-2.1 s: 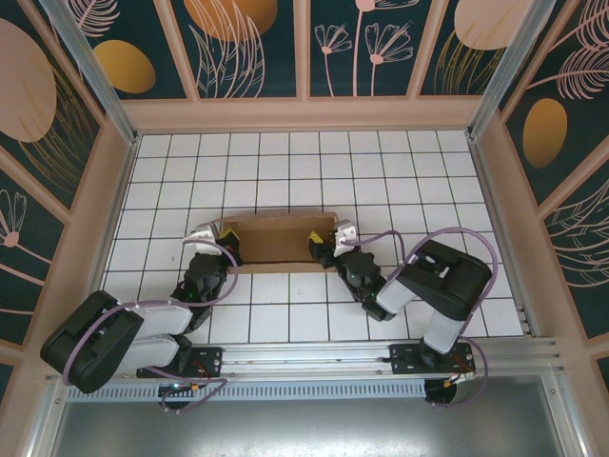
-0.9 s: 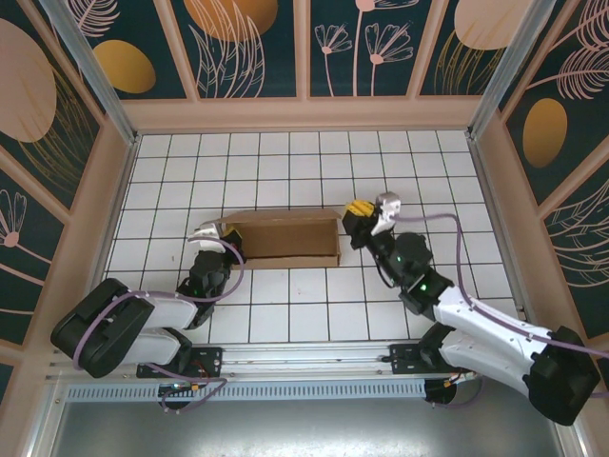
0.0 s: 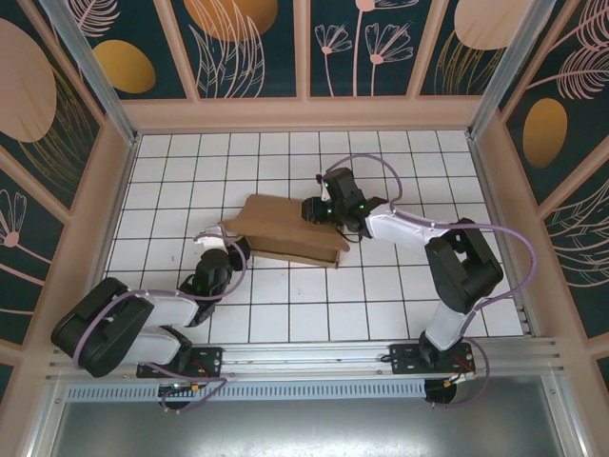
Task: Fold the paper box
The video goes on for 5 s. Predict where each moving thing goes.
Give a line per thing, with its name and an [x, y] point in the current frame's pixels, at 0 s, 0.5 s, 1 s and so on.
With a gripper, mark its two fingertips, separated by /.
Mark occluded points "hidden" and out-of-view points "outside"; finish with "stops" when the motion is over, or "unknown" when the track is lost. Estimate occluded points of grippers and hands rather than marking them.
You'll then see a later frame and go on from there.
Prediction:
brown cardboard box: [289, 231] [288, 229] [292, 229] [296, 228] [297, 228] [296, 228] [291, 224] [289, 221] [289, 218] [289, 216] [290, 209]
robot's left gripper: [227, 240]/[242, 237] [215, 252]/[227, 246] [200, 238]/[212, 231] [264, 221]/[274, 219] [267, 222]/[277, 219] [244, 194]/[263, 192] [248, 200]/[260, 199] [252, 197]/[257, 195] [250, 197]/[253, 195] [251, 197]/[253, 195] [243, 196]/[247, 193]
robot's right gripper: [305, 209]/[314, 210] [306, 210]/[315, 210] [307, 214]/[316, 213] [316, 212]/[326, 212] [337, 210]/[352, 213] [347, 219]/[364, 224] [346, 221]/[364, 226] [342, 219]/[359, 228] [337, 219]/[352, 231] [317, 218]/[328, 230] [320, 213]/[326, 221]

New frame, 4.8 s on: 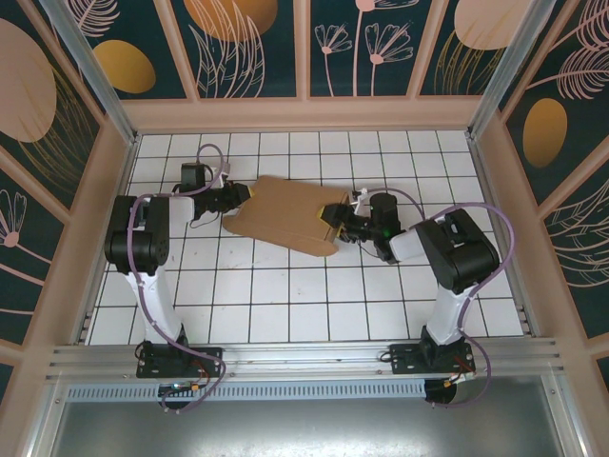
brown cardboard box: [289, 214] [292, 201] [295, 188] [297, 178] [300, 176] [299, 177] [295, 177] [291, 171] [290, 164] [294, 167] [301, 177]
robot's left gripper: [249, 196]/[251, 194] [225, 177]/[233, 170] [262, 206]/[271, 190] [270, 203]/[277, 188] [263, 205]/[271, 190] [267, 206]/[275, 191] [269, 205]/[276, 190] [269, 195]/[278, 178] [269, 179]/[277, 164] [261, 182]/[275, 174] [241, 168]/[262, 174]
robot's right gripper: [318, 214]/[325, 223] [330, 207]/[336, 215] [332, 191]/[338, 197] [324, 187]/[329, 193] [327, 186]/[334, 190] [325, 187]/[333, 191] [323, 188]/[329, 192] [316, 187]/[317, 195] [316, 178]/[316, 187] [319, 179]/[319, 187] [330, 185]/[333, 194]

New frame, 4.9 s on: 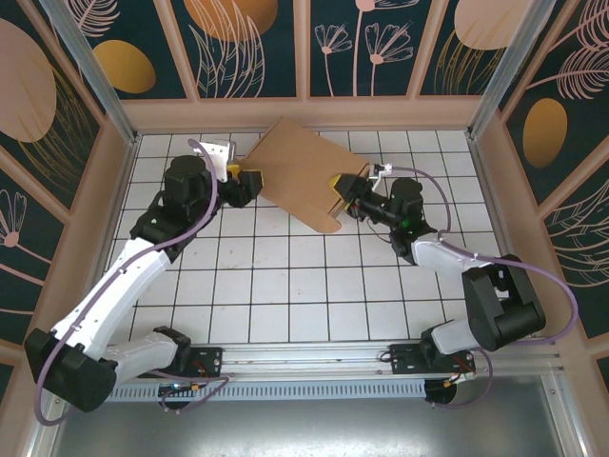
brown cardboard box: [303, 173] [297, 190] [287, 191] [285, 186] [279, 186] [283, 190] [289, 221] [294, 245] stops
robot's left gripper: [239, 168]/[259, 172] [261, 205]/[276, 227] [277, 204]/[281, 224] [279, 194]/[280, 206] [273, 195]/[274, 205] [275, 196]/[277, 210] [291, 220]/[294, 236] [292, 236]/[295, 252] [295, 240]/[297, 256] [294, 234]/[297, 254] [294, 228]/[297, 249]
robot's right gripper: [330, 182]/[333, 191] [328, 194]/[331, 203] [325, 194]/[326, 204] [326, 190]/[324, 199] [323, 192]/[320, 205] [356, 185]/[366, 202] [371, 158]/[386, 166] [343, 180]/[351, 185] [294, 223]/[294, 223] [287, 247]/[287, 247] [288, 245]/[288, 245]

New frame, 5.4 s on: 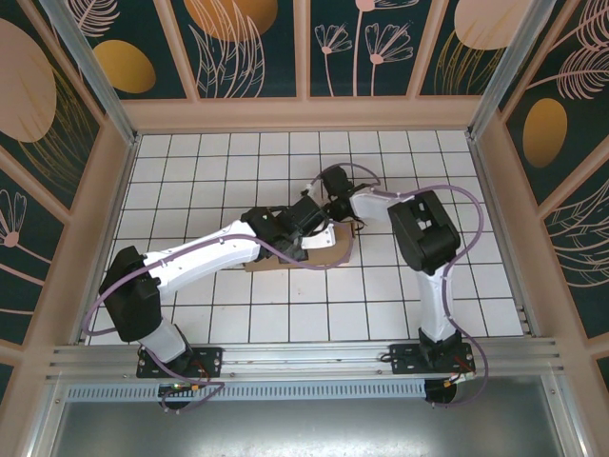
brown cardboard box: [298, 245] [308, 237] [304, 239] [304, 240] [306, 243] stops
robot's left gripper: [295, 228]/[298, 249] [305, 223]/[308, 238] [304, 228]/[307, 244] [297, 220]/[301, 247] [294, 202]/[301, 235] [288, 195]/[302, 232] [285, 182]/[310, 215] [280, 187]/[285, 186] [276, 202]/[280, 200] [273, 215]/[276, 213] [271, 215]/[277, 213]
robot's right gripper: [293, 232]/[300, 233] [321, 180]/[329, 182] [294, 223]/[301, 224] [287, 237]/[292, 238] [303, 225]/[309, 227] [304, 209]/[312, 210] [316, 191]/[324, 192] [334, 190]/[340, 190] [334, 191]/[340, 191] [302, 219]/[307, 217] [302, 238]/[306, 236]

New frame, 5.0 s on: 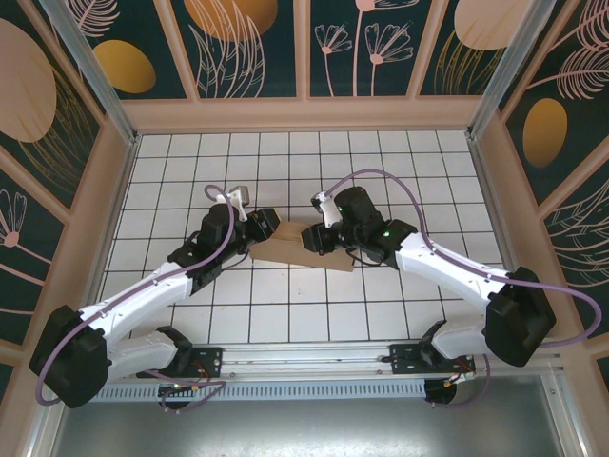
brown cardboard box: [306, 246] [305, 245] [305, 245] [302, 243] [299, 241] [294, 236] [292, 235] [295, 234] [297, 232] stops
robot's left gripper: [271, 215]/[277, 213] [272, 215]/[278, 212] [273, 215]/[279, 213] [272, 215]/[278, 213] [271, 216]/[277, 214] [265, 213]/[274, 211] [226, 207]/[250, 198] [221, 227]/[245, 216] [236, 235]/[254, 222] [212, 211]/[238, 201] [204, 203]/[227, 206]
robot's right gripper: [302, 238]/[306, 236] [324, 218]/[336, 217] [349, 226]/[365, 230] [343, 239]/[359, 244] [339, 232]/[353, 237] [338, 222]/[350, 226] [338, 221]/[350, 225] [338, 221]/[350, 225] [337, 221]/[350, 225] [344, 211]/[363, 215] [359, 201]/[376, 196]

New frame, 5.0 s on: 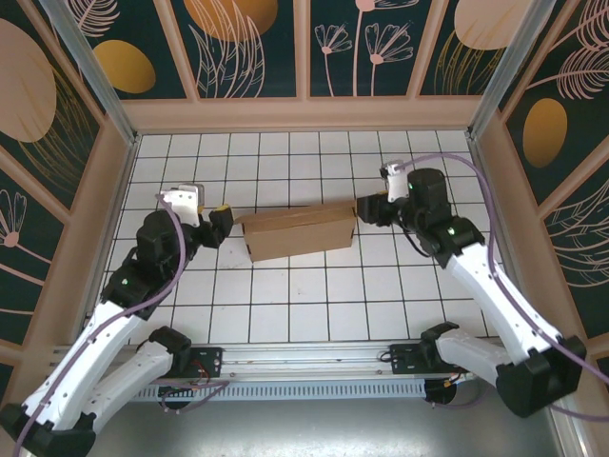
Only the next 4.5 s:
brown cardboard box: [299, 231] [299, 231] [299, 231] [299, 231] [295, 232] [289, 233] [285, 233] [285, 231] stops
robot's left gripper: [204, 203]/[227, 206] [215, 223]/[233, 240] [222, 223]/[234, 235] [228, 222]/[237, 230] [236, 226]/[236, 226] [249, 225]/[249, 225] [253, 221]/[254, 221] [259, 218]/[259, 218] [260, 220]/[261, 220] [263, 223]/[264, 223]
robot's right gripper: [358, 201]/[376, 196] [355, 214]/[367, 195] [359, 209]/[368, 193] [360, 212]/[364, 203] [357, 206]/[358, 204] [349, 203]/[350, 203] [339, 204]/[339, 204] [336, 197]/[336, 197] stops

